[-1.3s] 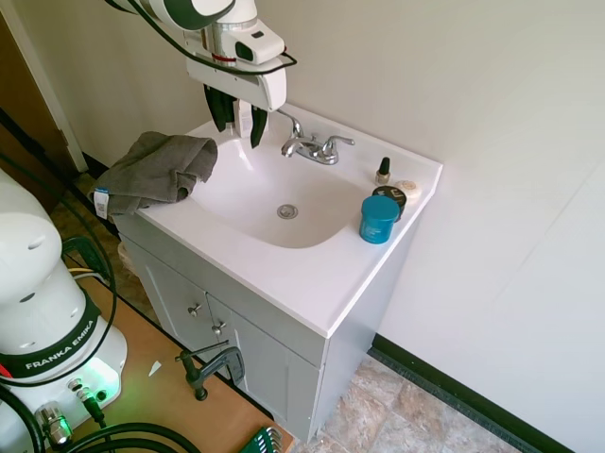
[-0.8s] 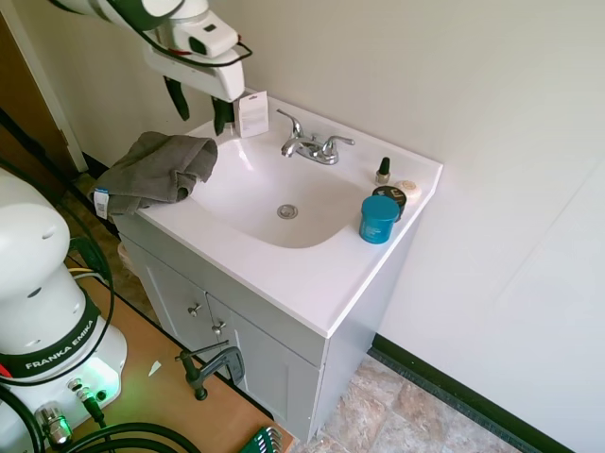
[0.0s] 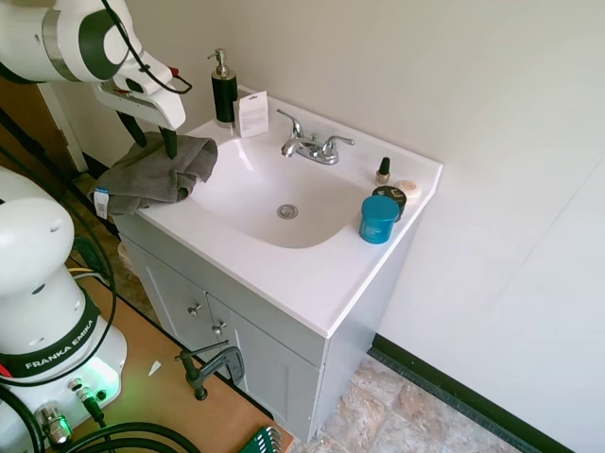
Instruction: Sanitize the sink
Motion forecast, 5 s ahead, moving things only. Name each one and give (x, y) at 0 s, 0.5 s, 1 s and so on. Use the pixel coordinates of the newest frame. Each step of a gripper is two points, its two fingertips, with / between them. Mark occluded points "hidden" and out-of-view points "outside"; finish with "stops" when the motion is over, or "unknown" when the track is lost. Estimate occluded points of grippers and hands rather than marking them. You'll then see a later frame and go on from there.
gray towel with tag: (156, 173) (157, 176) (159, 180) (167, 182) (184, 181) (201, 186) (240, 212) (281, 226) (288, 221) (292, 216) (270, 212)
gripper: (173, 152)/(145, 142) (173, 176)/(146, 166) (165, 176)/(142, 168) (173, 179)/(163, 172) (200, 176)/(197, 170) (205, 185)/(202, 179) (244, 221)/(237, 216) (289, 234)/(281, 232) (312, 226)/(303, 226) (292, 214)/(284, 213) (267, 213)/(262, 209)

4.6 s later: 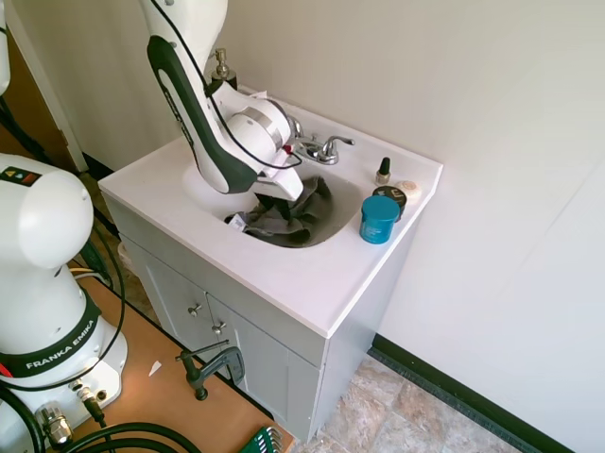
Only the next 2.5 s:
gray towel with tag: (286, 214) (266, 211) (241, 198) (221, 179) (193, 176) (171, 173)
gripper: (286, 213)/(279, 211) (265, 212)/(259, 208) (241, 197)/(237, 192) (223, 175)/(221, 168) (200, 169)/(195, 162) (170, 165)/(162, 160)

